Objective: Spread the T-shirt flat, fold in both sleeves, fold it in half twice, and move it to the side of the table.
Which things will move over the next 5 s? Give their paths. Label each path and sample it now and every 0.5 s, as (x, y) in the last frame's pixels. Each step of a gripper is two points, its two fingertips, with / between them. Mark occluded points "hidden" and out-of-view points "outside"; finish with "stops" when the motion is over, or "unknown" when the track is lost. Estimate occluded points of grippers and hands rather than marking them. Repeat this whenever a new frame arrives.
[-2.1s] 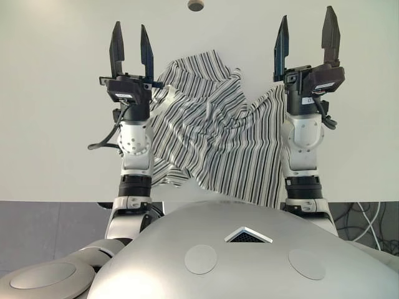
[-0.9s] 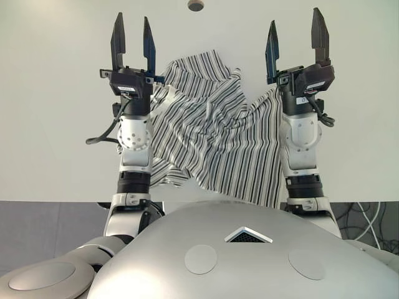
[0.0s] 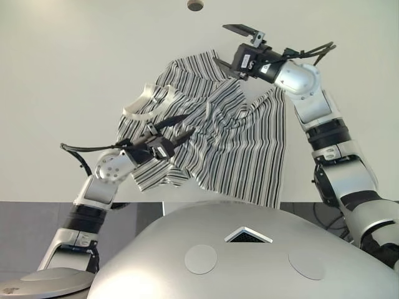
striped T-shirt: (208, 130) (213, 115) (217, 100) (221, 88) (223, 93) (229, 109) (231, 114) stops
left gripper: (189, 115)/(195, 129) (174, 74)/(183, 88) (160, 33)/(171, 48) (159, 26)/(169, 41) (201, 134)/(201, 148) (192, 152)/(191, 165) (173, 133)/(175, 146) (125, 51)/(137, 54) (149, 74)/(152, 76) (153, 75)/(155, 77) (164, 57)/(166, 59)
right gripper: (213, 57)/(223, 26) (229, 51)/(242, 22) (245, 45)/(261, 18) (255, 57)/(271, 32) (244, 133)/(251, 106) (251, 167)/(249, 143) (282, 125)/(284, 104) (388, 4)/(398, 0) (378, 10)/(398, 0) (364, 18)/(398, 3) (351, 22)/(393, 5)

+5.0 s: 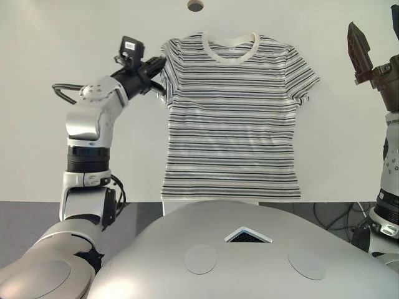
left gripper: (164, 57)/(166, 59) (209, 65)/(215, 69) (190, 0)/(203, 8) (168, 11)/(181, 17) (167, 14)/(180, 20) (167, 14)/(180, 20) (180, 21)/(191, 28) (188, 24)/(199, 32) (154, 46)/(166, 56) (166, 116)/(171, 122) (178, 186)/(176, 188)
right gripper: (351, 22)/(393, 5) (343, 29)/(384, 12) (310, 88)/(329, 88) (310, 78)/(332, 78) (310, 76)/(318, 75) (312, 72)/(315, 71) (276, 60)/(279, 59) (242, 66)/(249, 61) (266, 96)/(272, 89) (279, 146)/(280, 137) (291, 195)/(287, 186)

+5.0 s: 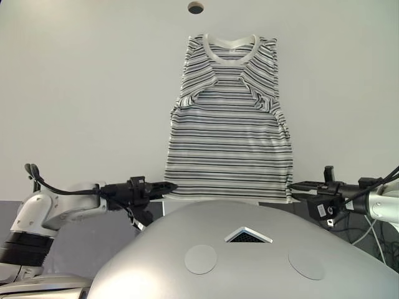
striped T-shirt: (229, 121) (228, 125) (226, 129) (224, 125) (221, 91) (221, 84) (221, 82) (218, 83) (206, 95) (195, 107) (195, 107)
left gripper: (178, 186)/(176, 188) (172, 185)/(167, 192) (167, 185)/(158, 196) (161, 164)/(152, 178) (157, 62)/(156, 72) (166, 52)/(167, 65) outside (120, 3)/(158, 5) (139, 19)/(165, 29) (157, 34)/(171, 54) (147, 150)/(148, 167)
right gripper: (291, 195)/(287, 186) (300, 189)/(296, 181) (308, 182)/(304, 176) (311, 158)/(308, 153) (295, 63)/(295, 59) (282, 38)/(291, 31) (278, 15)/(298, 13) (238, 79)/(241, 70) (227, 96)/(228, 87) (216, 114)/(215, 105) (288, 145)/(294, 129)

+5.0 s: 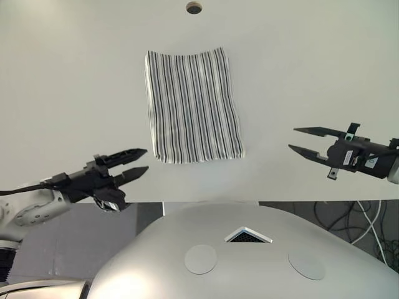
striped T-shirt: (195, 107) (195, 107) (195, 107) (195, 106) (196, 107) (204, 117) (220, 130) (219, 110) (220, 102) (240, 94) (287, 82)
left gripper: (147, 150)/(148, 167) (167, 141)/(160, 159) (170, 145)/(164, 157) (172, 148)/(167, 154) (175, 149)/(170, 155) (182, 158)/(176, 164) (187, 150)/(182, 159) (184, 91)/(180, 102) (176, 47)/(179, 59) (152, 1)/(166, 15) (140, 0)/(159, 11)
right gripper: (288, 145)/(294, 129) (272, 162)/(272, 148) (255, 158)/(253, 143) (239, 153)/(236, 138) (235, 147)/(231, 135) (246, 155)/(242, 150) (265, 153)/(262, 147) (257, 100)/(256, 94) (259, 97)/(260, 87) (275, 86)/(279, 73) (306, 79)/(310, 68)

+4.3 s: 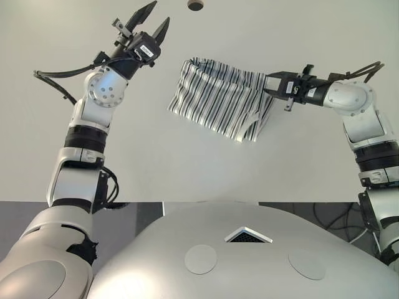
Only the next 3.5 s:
striped T-shirt: (221, 99) (269, 87) (316, 75) (346, 67) stops
left gripper: (156, 1)/(169, 17) (145, 0)/(162, 13) (133, 0)/(154, 9) (110, 0)/(138, 4) (90, 0)/(123, 0) (104, 8)/(142, 12) (117, 24)/(167, 33) (121, 31)/(169, 40)
right gripper: (263, 89)/(266, 75) (294, 82)/(297, 70) (324, 74)/(329, 66) (344, 42)/(358, 38) (322, 0)/(349, 0) (275, 10)/(308, 5) (261, 27)/(304, 16) (266, 32)/(309, 23)

